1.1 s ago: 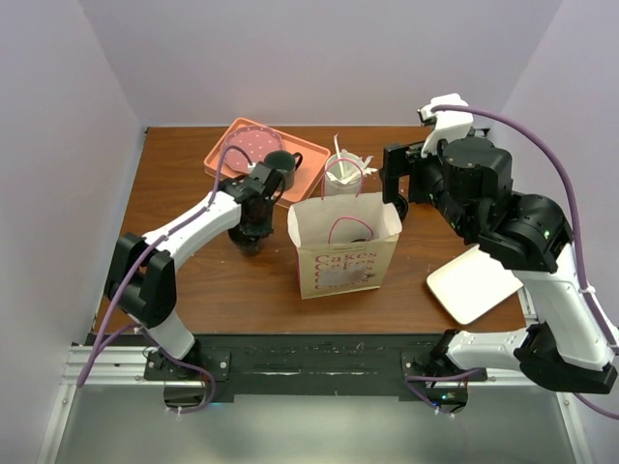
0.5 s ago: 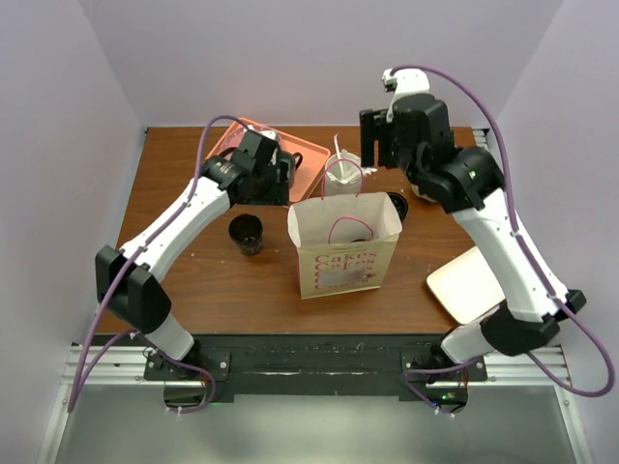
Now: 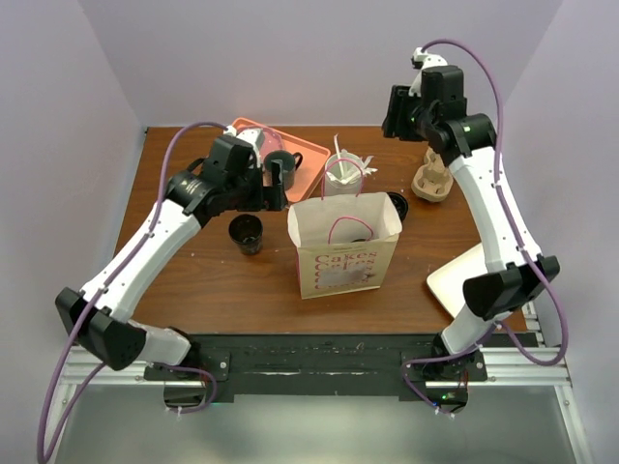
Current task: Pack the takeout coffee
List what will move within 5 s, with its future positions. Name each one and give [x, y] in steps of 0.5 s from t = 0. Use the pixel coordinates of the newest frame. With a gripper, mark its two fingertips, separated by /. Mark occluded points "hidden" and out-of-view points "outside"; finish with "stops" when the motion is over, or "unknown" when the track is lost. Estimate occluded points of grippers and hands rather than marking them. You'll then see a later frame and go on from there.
white wrapped straw: [356, 173] [356, 173] [357, 171] [358, 166] [360, 160] [374, 148] [395, 131] [420, 113] [396, 156] [381, 192] [363, 191]
robot's left gripper: [251, 201]/[285, 202] [250, 201]/[285, 200] [251, 201]/[285, 201] [251, 202]/[285, 202] [250, 204]/[285, 204] [252, 204]/[286, 205] [252, 197]/[286, 198] [246, 188]/[282, 188] [241, 184]/[277, 184] [237, 187]/[273, 186] [233, 197]/[269, 196]
robot's right gripper: [384, 126]/[401, 127] [369, 155]/[380, 155] [366, 158]/[375, 158] [366, 159]/[368, 159] [373, 137]/[374, 137] [392, 131]/[393, 131] [412, 115]/[413, 115] [449, 110]/[450, 110] [433, 158]/[434, 158] [414, 191]/[415, 190] [384, 175]/[385, 174]

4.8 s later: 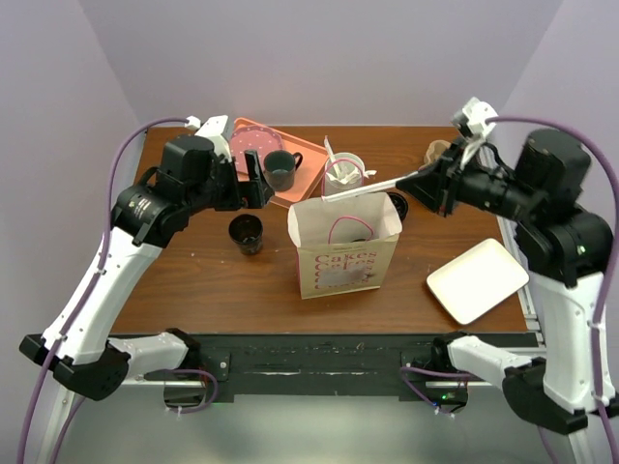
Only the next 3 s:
white wrapped straw: [370, 188] [346, 200] [341, 221] [353, 234] [360, 235] stops
robot's left gripper: [235, 192]/[271, 191] [230, 207]/[266, 207] [230, 207]/[265, 207] [228, 195]/[264, 196] [197, 156]/[232, 166] [209, 153]/[244, 163] [212, 157]/[247, 165]
robot's right gripper: [397, 180]/[399, 178] [369, 179]/[370, 178] [334, 193]/[339, 190] [332, 193]/[355, 178] [372, 166]/[407, 158] [386, 170]/[423, 168] [374, 169]/[412, 167]

